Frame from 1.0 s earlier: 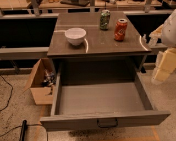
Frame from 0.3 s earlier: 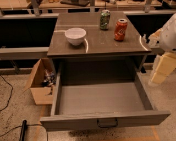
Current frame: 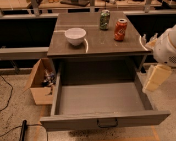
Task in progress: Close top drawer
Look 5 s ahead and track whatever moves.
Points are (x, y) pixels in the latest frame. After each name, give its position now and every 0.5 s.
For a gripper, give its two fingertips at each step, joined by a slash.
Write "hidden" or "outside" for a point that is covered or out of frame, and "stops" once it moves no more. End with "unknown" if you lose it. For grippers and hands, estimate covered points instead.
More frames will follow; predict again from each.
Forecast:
gray top drawer: (102, 94) (102, 94) (102, 94) (102, 94) (102, 94) (102, 94) (102, 94) (102, 94) (102, 94) (101, 89) (100, 82)
robot gripper: (145, 45)/(144, 91) (138, 65)/(137, 94) (134, 84)/(133, 97) (132, 99)/(132, 102) (131, 108)/(131, 111) (131, 116)/(131, 119) (130, 120)/(130, 123) (127, 122)/(127, 124) (125, 121)/(126, 124) (125, 111)/(125, 114) (124, 99)/(123, 102)

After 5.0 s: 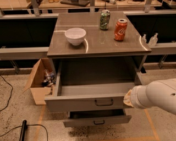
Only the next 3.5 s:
gray top drawer: (100, 82) (99, 76) (98, 72) (97, 68) (96, 66) (96, 64) stops
robot gripper: (124, 99)/(123, 102) (119, 91)/(119, 93) (115, 85)/(114, 87) (114, 79)/(114, 82) (113, 75)/(113, 78) (112, 72)/(112, 75) (115, 76)/(115, 79) (118, 81)/(117, 83)

